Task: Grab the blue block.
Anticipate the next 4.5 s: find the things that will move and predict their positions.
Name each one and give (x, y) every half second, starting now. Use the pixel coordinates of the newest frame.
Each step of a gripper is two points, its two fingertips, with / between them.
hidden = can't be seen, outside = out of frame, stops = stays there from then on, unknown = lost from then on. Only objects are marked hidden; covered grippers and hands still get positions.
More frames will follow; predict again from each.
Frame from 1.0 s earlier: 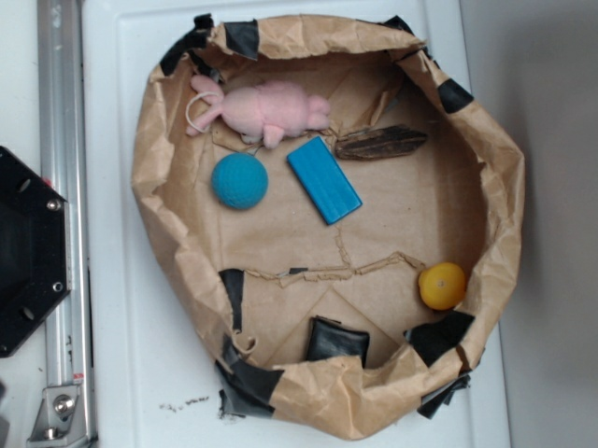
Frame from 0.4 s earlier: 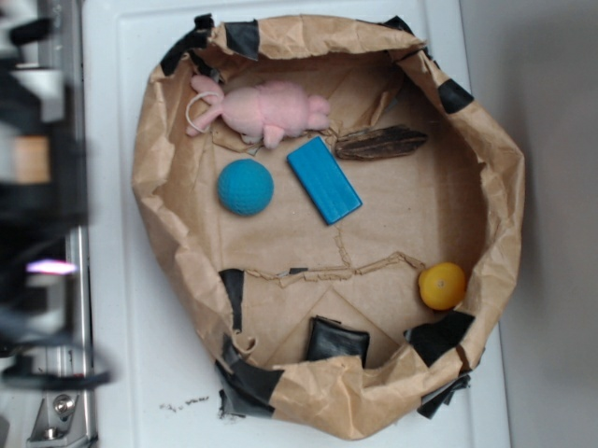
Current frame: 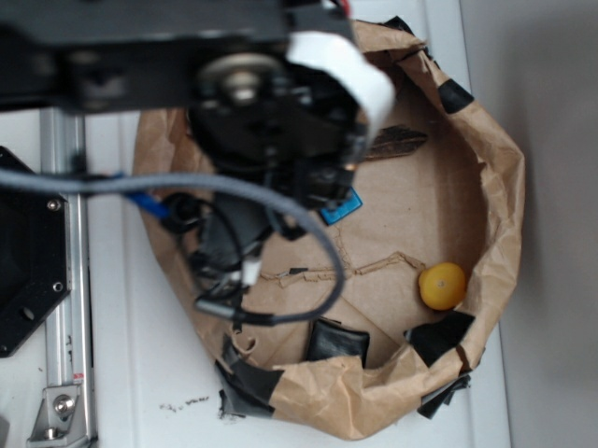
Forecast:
blue rectangular block: (324, 180) (324, 180) (326, 179) (327, 180) (325, 187) (290, 227) (293, 225) (296, 222) (292, 222) (292, 233)
teal dimpled ball: hidden (247, 188) (249, 188) (251, 187) (249, 190) (224, 210) (227, 209) hidden (234, 174) hidden
brown piece of wood: (380, 143) (384, 143) (402, 145) (415, 147) (406, 152) stops
robot's right gripper: (276, 159)/(241, 270) (343, 160)/(295, 241) (375, 169)/(320, 232) (391, 179)/(348, 223) (351, 215)/(320, 254) (330, 248)/(301, 289) (345, 225)/(313, 280) (344, 216)/(309, 284) (337, 219)/(313, 271) (345, 212)/(339, 282)

